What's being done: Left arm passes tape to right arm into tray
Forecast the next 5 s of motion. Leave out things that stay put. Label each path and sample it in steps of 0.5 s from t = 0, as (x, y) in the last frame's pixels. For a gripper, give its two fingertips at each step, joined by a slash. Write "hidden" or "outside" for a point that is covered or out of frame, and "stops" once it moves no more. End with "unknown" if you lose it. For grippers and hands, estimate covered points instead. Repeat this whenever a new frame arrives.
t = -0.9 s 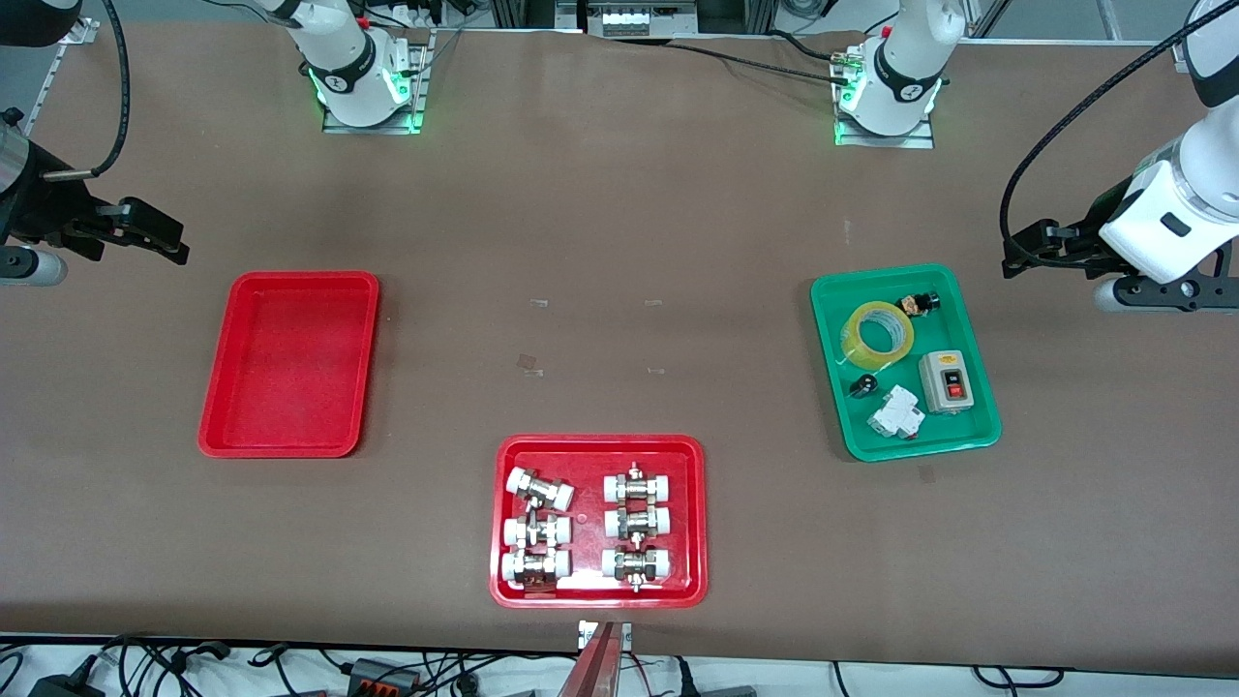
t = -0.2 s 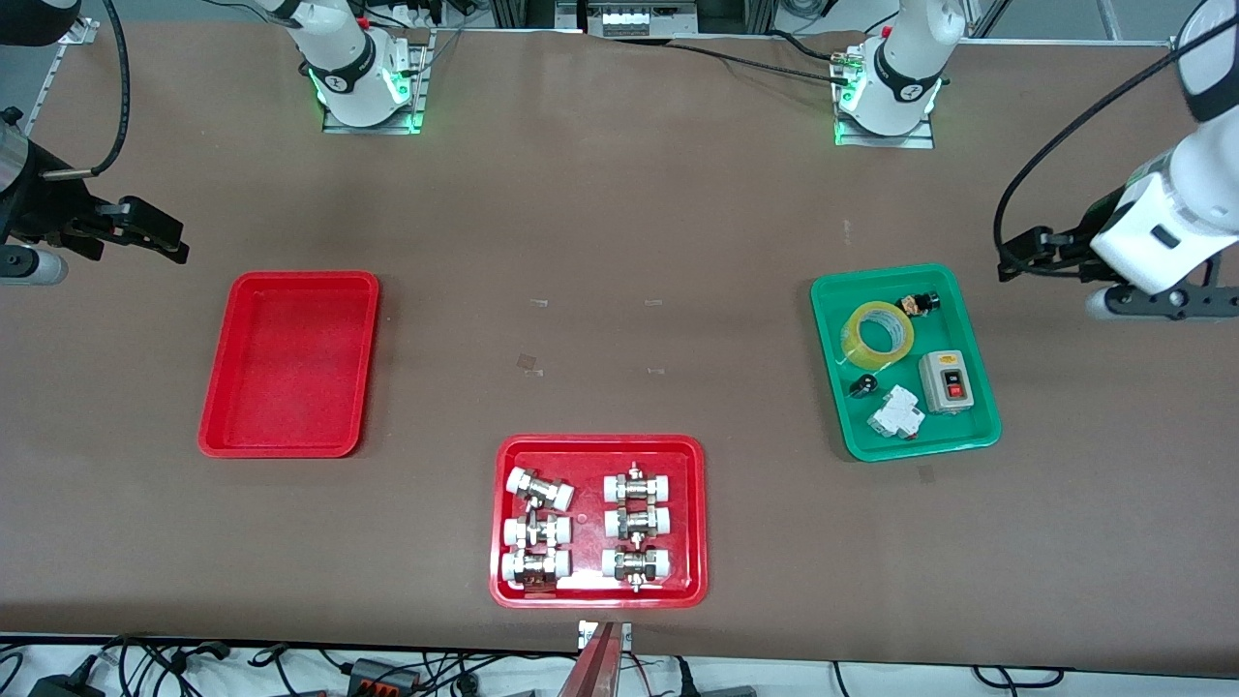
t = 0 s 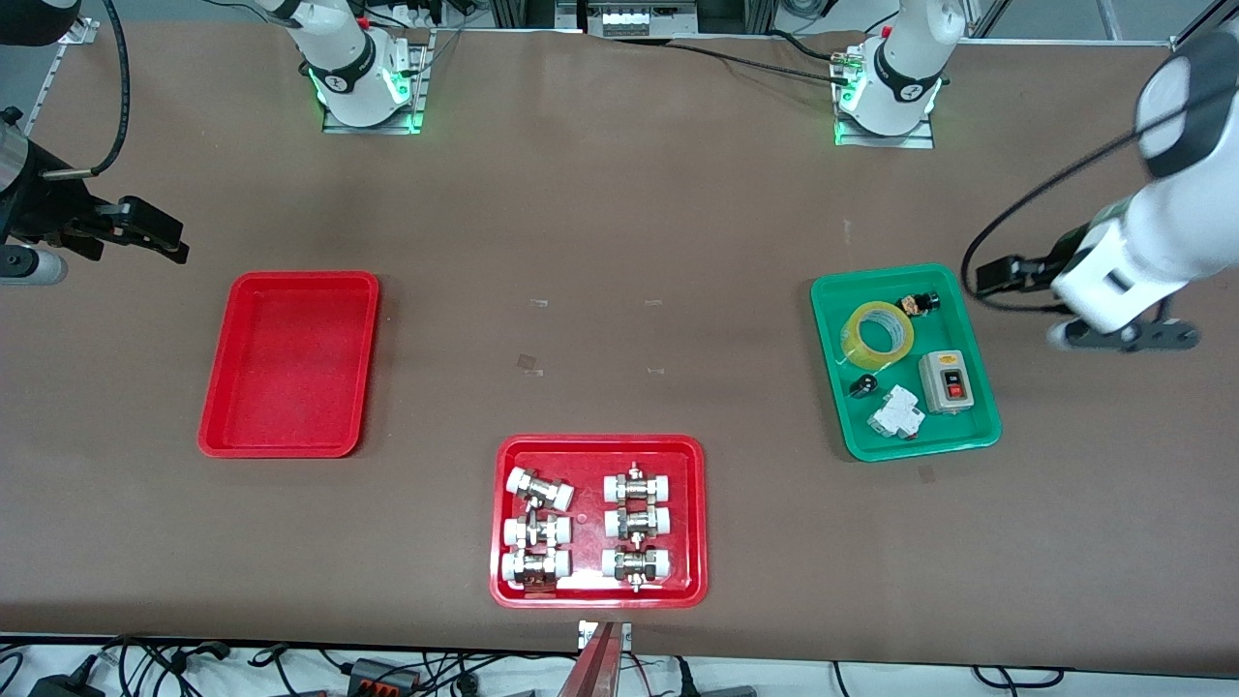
yellow tape roll: (877, 335) (877, 335) (877, 335) (877, 335) (877, 335) (880, 335) (888, 341) (817, 336) (724, 326) (625, 349) (563, 364)
robot's left gripper: (981, 290)/(1052, 291) (921, 349)/(978, 347) (899, 340)/(950, 331) (888, 335)/(937, 323) (887, 330)/(925, 318) (900, 327)/(911, 323) (910, 335)/(921, 332) (922, 294)/(934, 292) (827, 283)/(841, 282) (635, 331)/(647, 325) (550, 363)/(559, 356)
robot's right gripper: (103, 253)/(181, 256) (103, 252)/(181, 256) (103, 252)/(181, 255) (103, 252)/(181, 255) (103, 252)/(181, 255) (103, 251)/(181, 254) (103, 251)/(181, 254) (100, 251)/(178, 254) (125, 254)/(200, 254) (197, 271)/(235, 252) (303, 313)/(321, 288)

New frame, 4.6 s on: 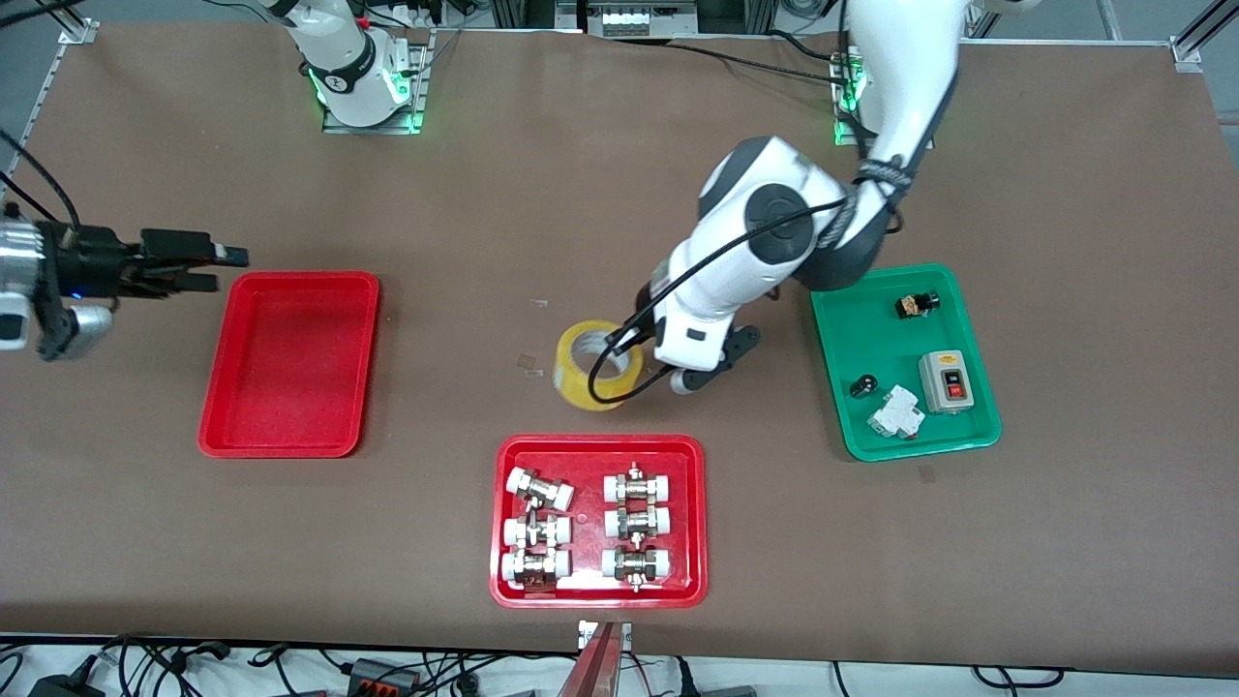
yellow tape roll: (598, 364) (551, 364) (504, 364) (490, 368) (488, 368) (488, 368) (472, 367) (395, 358) (311, 335) (298, 333) (284, 354)
robot's left gripper: (614, 345)/(625, 338) (541, 363)/(549, 355) (507, 342)/(513, 332) (495, 344)/(500, 334) (493, 343)/(498, 333) (493, 345)/(498, 334) (514, 339)/(540, 307) (691, 357)/(736, 312) (902, 323)/(974, 302) (1012, 311)/(1093, 306) (1011, 290)/(1091, 284)
robot's right gripper: (219, 282)/(248, 259) (331, 325)/(350, 297) (407, 372)/(429, 339) (440, 380)/(465, 347) (446, 388)/(470, 357) (457, 383)/(471, 364) (463, 378)/(477, 361) (352, 369)/(363, 357) (282, 343)/(290, 332) (271, 347)/(283, 332) (255, 376)/(281, 341)

